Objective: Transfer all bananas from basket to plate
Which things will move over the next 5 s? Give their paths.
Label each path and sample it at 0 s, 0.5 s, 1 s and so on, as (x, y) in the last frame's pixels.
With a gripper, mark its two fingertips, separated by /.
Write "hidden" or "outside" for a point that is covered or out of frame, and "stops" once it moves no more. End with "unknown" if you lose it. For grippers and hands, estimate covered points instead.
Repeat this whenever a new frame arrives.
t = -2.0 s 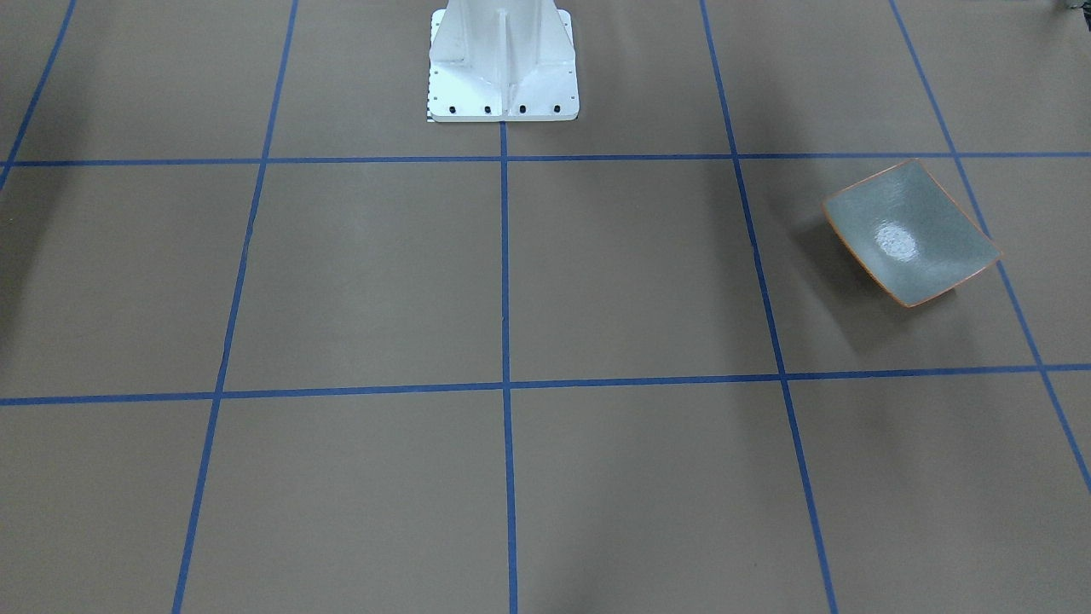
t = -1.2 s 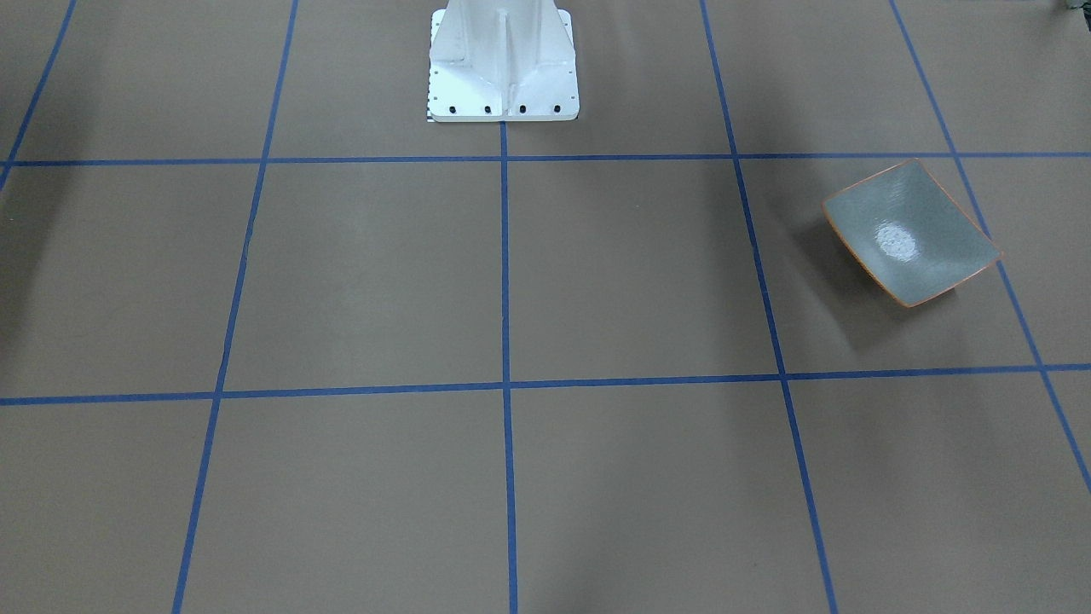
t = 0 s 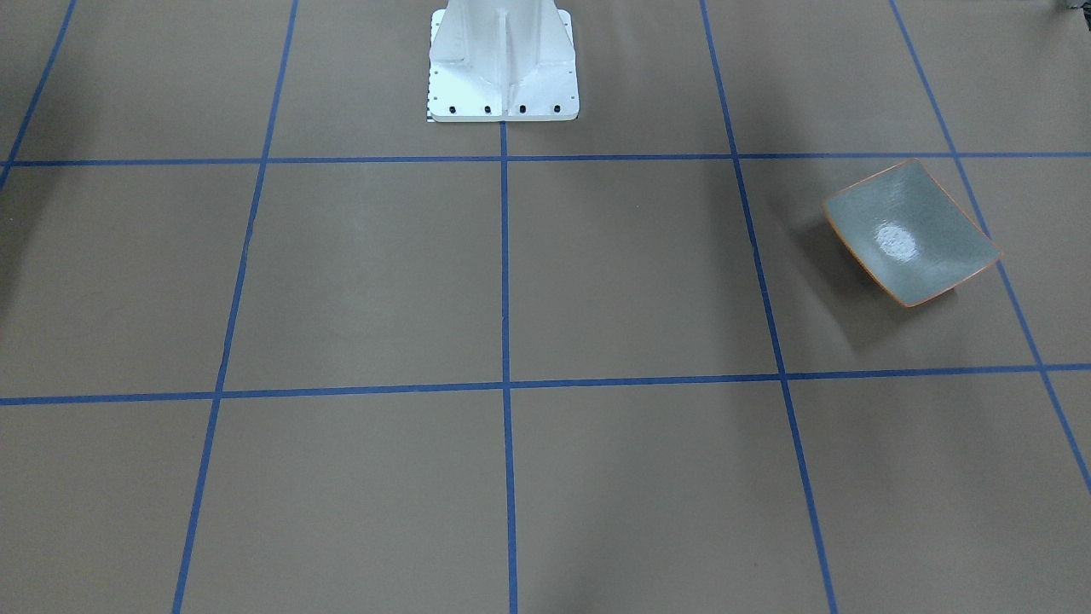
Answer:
slender yellow banana: hidden hidden hidden hidden hidden hidden hidden (121, 334) (323, 288) (526, 241) (556, 220)
robot's left gripper: outside outside outside outside outside outside outside (1069, 276)/(994, 244) (886, 269)/(830, 246) (766, 245)/(716, 226) (676, 217)/(627, 196)
robot's right gripper: outside outside outside outside outside outside outside (179, 315)/(143, 326) (397, 271)/(366, 285) (540, 218)/(509, 234) (592, 188)/(562, 207)

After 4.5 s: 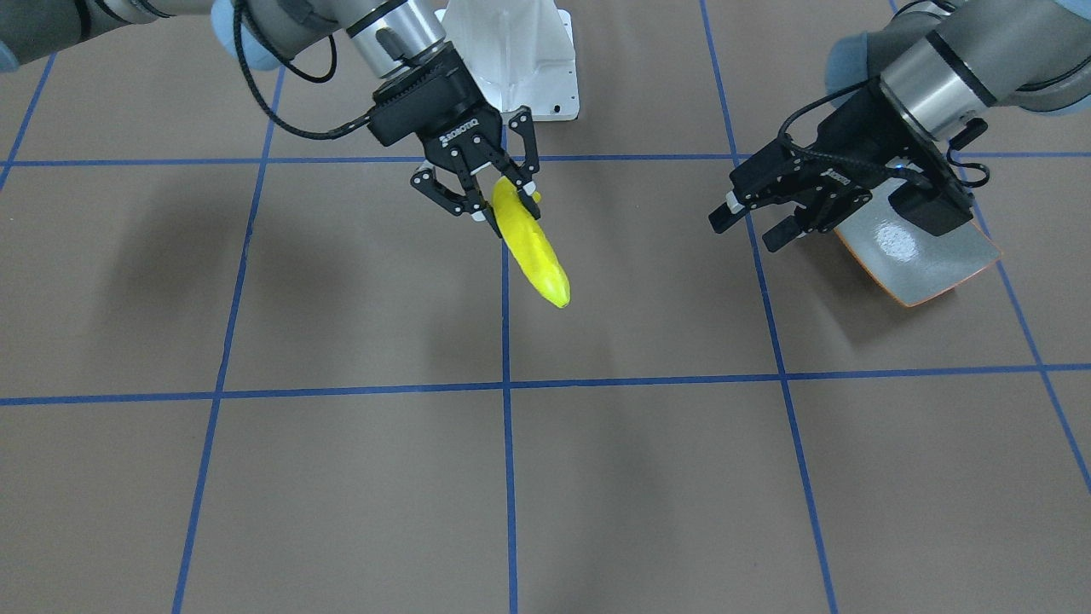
slender yellow banana: (528, 241) (557, 220) (585, 200) (614, 179) (613, 176) (620, 173) (714, 176) (808, 179) (877, 190) (897, 216) (913, 237)
robot's left gripper: (765, 245)/(715, 226) (674, 216)/(626, 195) (621, 198)/(571, 175) (607, 204)/(564, 184) (594, 209)/(573, 200) (599, 208)/(579, 198) (664, 216)/(648, 210) (794, 213)/(781, 211) (884, 209)/(869, 208) (927, 239)/(909, 240) (949, 259)/(921, 260)
robot's right gripper: (541, 217)/(511, 233) (593, 188)/(563, 207) (607, 172)/(578, 193) (618, 152)/(590, 174) (622, 141)/(594, 165) (594, 143)/(531, 194) (483, 231)/(414, 268) (305, 299)/(228, 325) (133, 322)/(42, 350) outside outside

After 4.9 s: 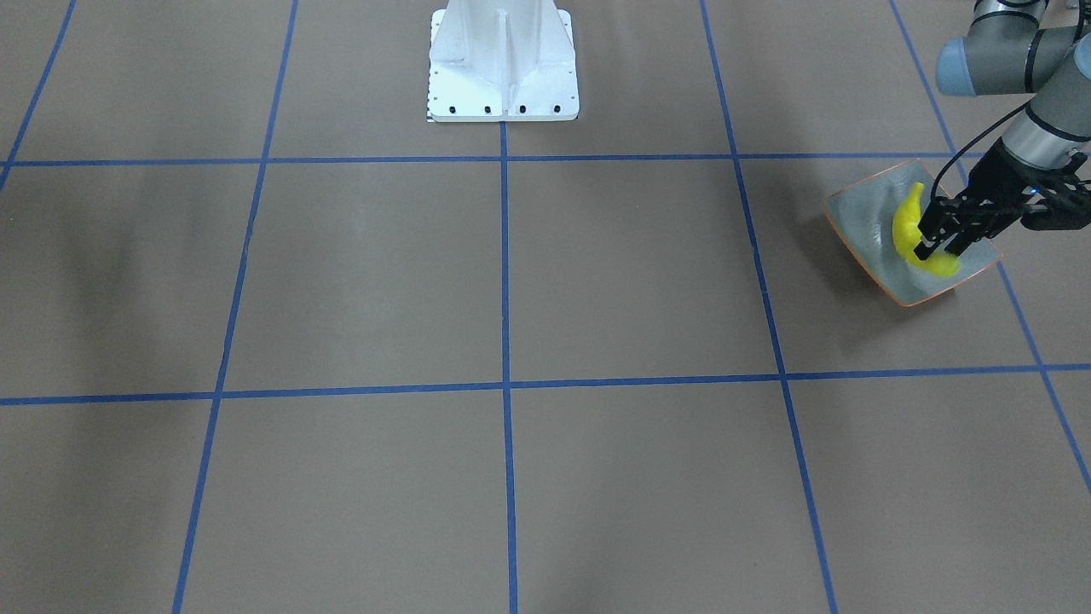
robot's left gripper: (945, 257)/(922, 258) (974, 265)/(922, 266) (959, 262)/(906, 258) (952, 263)/(899, 256) stops

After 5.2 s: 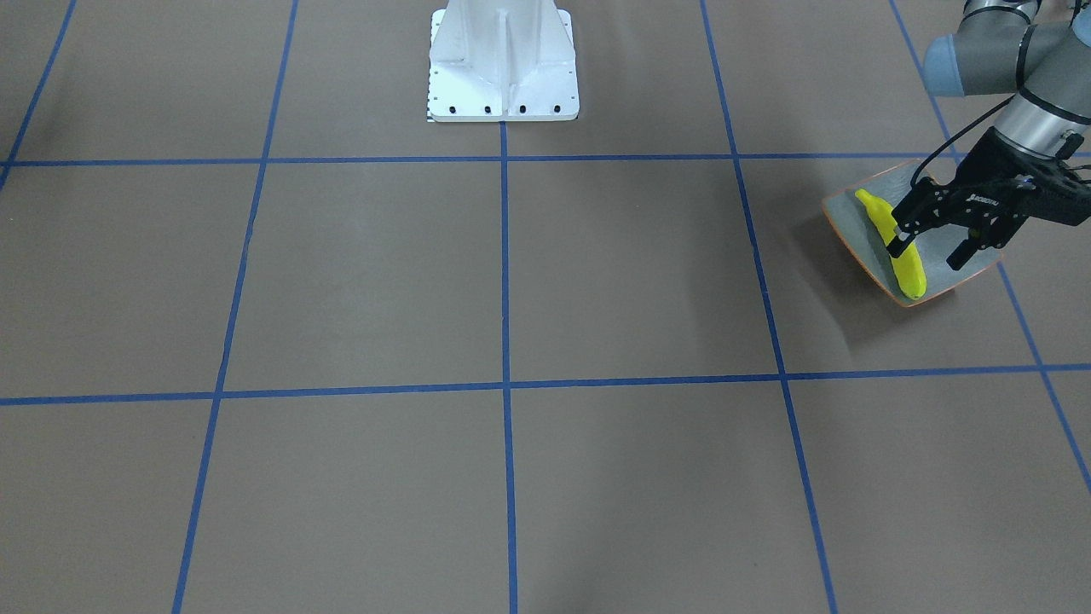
thick yellow banana: hidden hidden hidden hidden hidden hidden hidden (396, 236) (454, 199) (499, 172) (505, 170)
robot's left gripper: (950, 268)/(894, 256) (950, 267)/(894, 255) (945, 268)/(889, 255) (898, 284)/(841, 262) (787, 279)/(732, 248) (680, 237)/(627, 196) (608, 191)/(554, 140) (579, 157)/(527, 98) (568, 146)/(517, 87) (560, 142)/(510, 83) (529, 119)/(507, 90)
robot's right gripper: outside outside outside outside outside outside (260, 275)/(244, 278) (448, 220)/(428, 227) (505, 171)/(484, 183) (516, 152)/(495, 165) (520, 149)/(499, 163)

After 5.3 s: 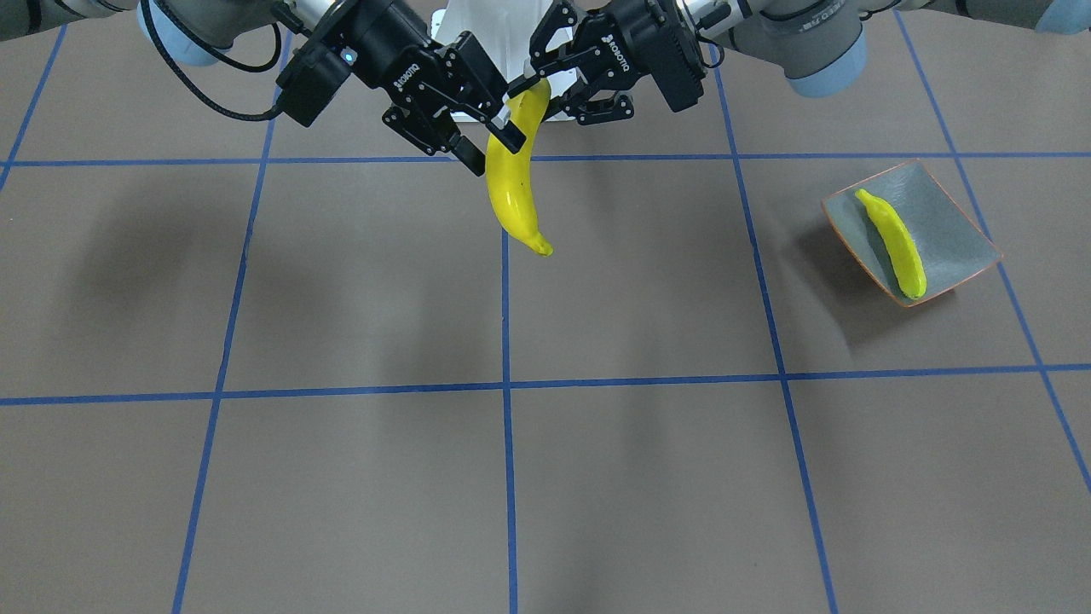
thick yellow banana: (511, 169) (637, 201) (762, 233) (873, 256) (937, 256) (958, 257) (936, 245) (917, 235) stops
robot's left gripper: (530, 120)/(512, 95) (583, 154)/(565, 133) (732, 202)/(713, 189) (875, 212)/(853, 202) (939, 220)/(916, 212) (963, 221)/(940, 214) (978, 217)/(925, 198) (955, 220)/(901, 194) (946, 227)/(892, 199) (944, 230)/(890, 202) (940, 234)/(886, 205)
robot's right gripper: (520, 149)/(489, 170) (452, 185)/(402, 211) (305, 276)/(249, 280) (138, 308)/(70, 307) outside outside outside outside outside outside outside

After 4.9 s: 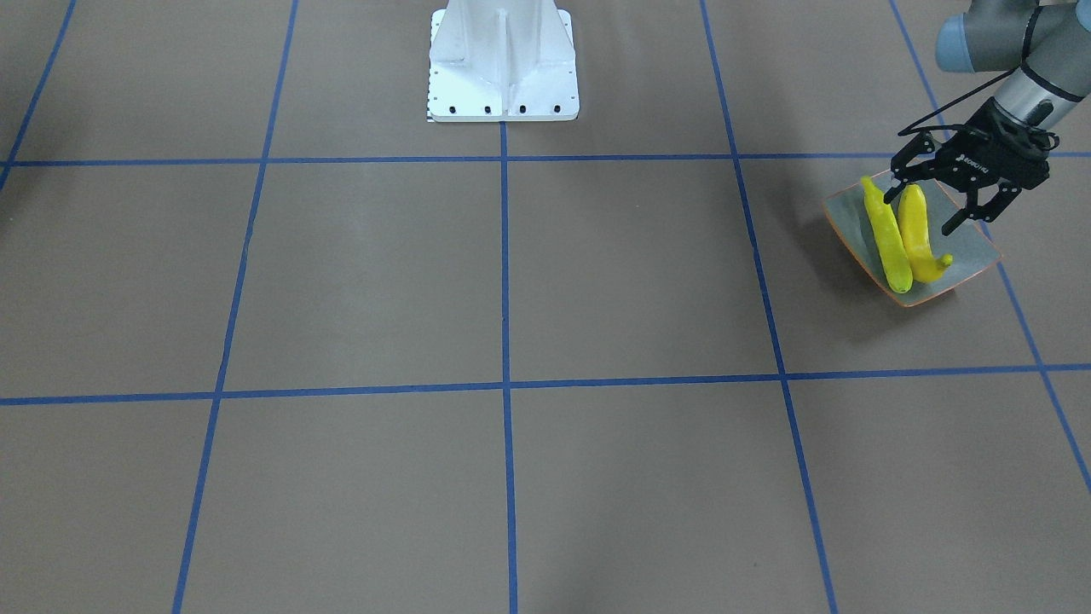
curved yellow banana: hidden hidden hidden hidden hidden hidden hidden hidden (229, 273) (376, 230) (459, 206)
robot's left gripper: (941, 233)/(886, 204) (937, 236)/(883, 206) (937, 237)/(882, 208) (938, 238)/(883, 209) (938, 238)/(883, 209) (922, 248)/(867, 219) (883, 267)/(828, 234) (753, 262)/(704, 218) (626, 212)/(579, 155) (580, 178)/(535, 115) (567, 166)/(525, 100)
robot's right gripper: outside outside outside outside outside outside outside (19, 345)/outside (247, 302)/(224, 305) (418, 254)/(394, 261) (498, 200)/(473, 211)

